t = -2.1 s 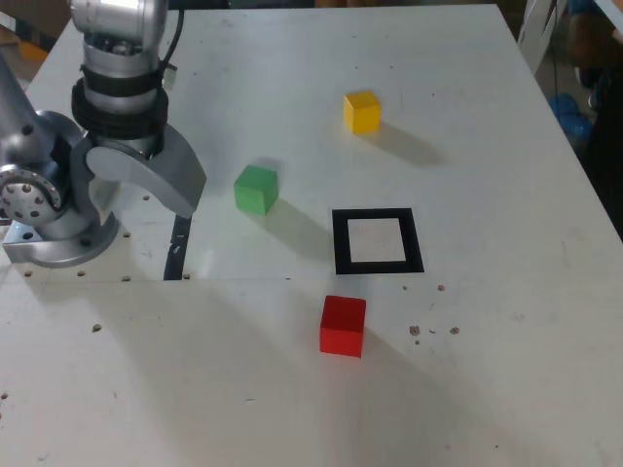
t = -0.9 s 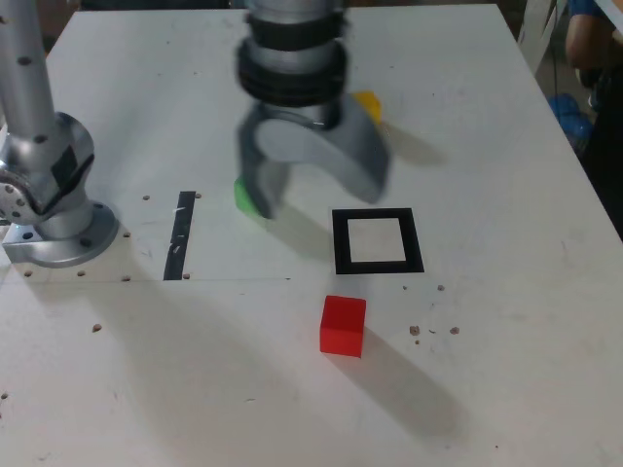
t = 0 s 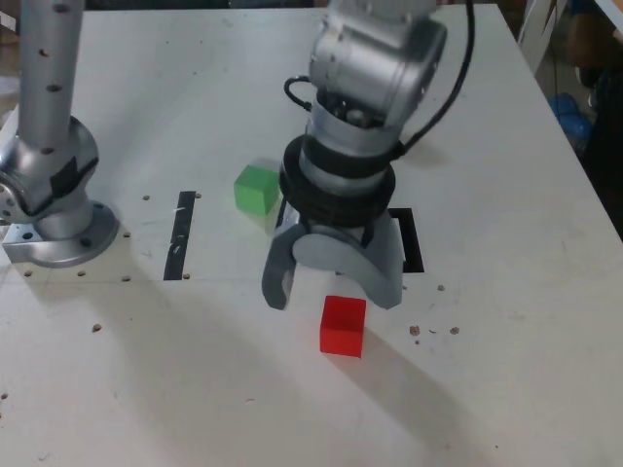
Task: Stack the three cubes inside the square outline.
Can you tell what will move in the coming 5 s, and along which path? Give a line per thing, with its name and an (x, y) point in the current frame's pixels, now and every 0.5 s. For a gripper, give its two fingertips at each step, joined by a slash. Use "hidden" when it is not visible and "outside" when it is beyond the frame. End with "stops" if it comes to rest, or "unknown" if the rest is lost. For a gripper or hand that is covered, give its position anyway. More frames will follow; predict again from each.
red cube: (343, 326) (342, 326) (341, 323) (347, 295) (365, 231) (369, 223) (373, 229) (378, 234) stops
gripper: (379, 312)/(290, 290) (364, 331)/(310, 319) (352, 336)/(313, 327) (355, 298)/(324, 291) (385, 235)/(355, 229) (379, 229)/(351, 223) (383, 242)/(354, 235) (431, 258)/(357, 239) (401, 163)/(322, 147) (397, 64)/(328, 60) (388, 98)/(328, 91)

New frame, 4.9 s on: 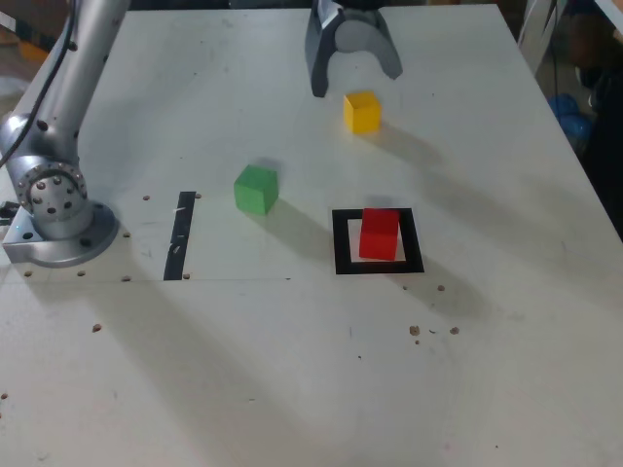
yellow cube: (362, 113) (362, 113) (362, 113) (361, 110) (367, 112) (361, 166) (368, 185) (371, 192) (376, 196) (378, 201) (383, 208)
gripper: (386, 94)/(325, 87) (385, 119)/(336, 112) (363, 116)/(343, 114) (364, 121)/(345, 119) (379, 110)/(359, 105) (370, 186)/(346, 180) (378, 201)/(354, 195) (378, 202)/(355, 195) (385, 211)/(362, 204) (390, 216)/(361, 206) (417, 231)/(365, 213)

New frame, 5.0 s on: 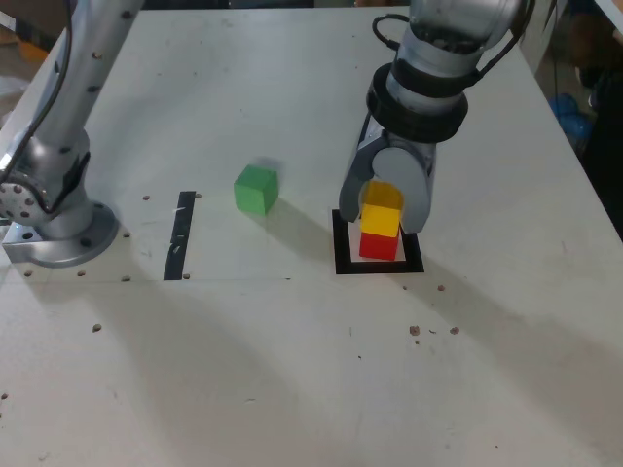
green cube: (256, 190) (256, 190) (256, 190) (256, 190) (256, 190) (255, 189) (252, 186) (248, 183) (292, 133) (349, 121) (384, 143)
gripper: (417, 231)/(365, 213) (440, 229)/(361, 202) (392, 171)/(305, 147) (296, 164)/(221, 122) (285, 218)/(221, 181) (275, 210)/(239, 188) (254, 198)/(242, 191) (248, 190)/(236, 184) (272, 138)/(259, 131) (388, 125)/(377, 122) (384, 151)/(374, 147)

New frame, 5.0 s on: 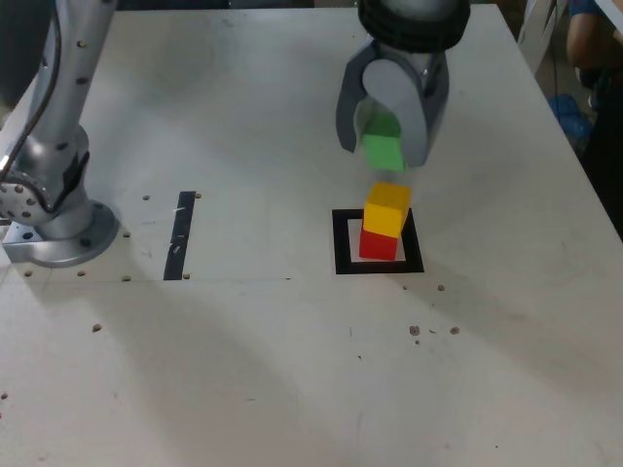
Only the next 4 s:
green cube: (384, 141) (384, 161) (379, 168) (382, 174) (382, 179) stops
gripper: (384, 149)/(374, 145) (382, 171)/(372, 167) (378, 175)/(368, 170) (392, 186)/(371, 176) (415, 207)/(368, 182) (445, 222)/(363, 177) (364, 181)/(279, 136) (299, 176)/(209, 157) (203, 250)/(120, 224)

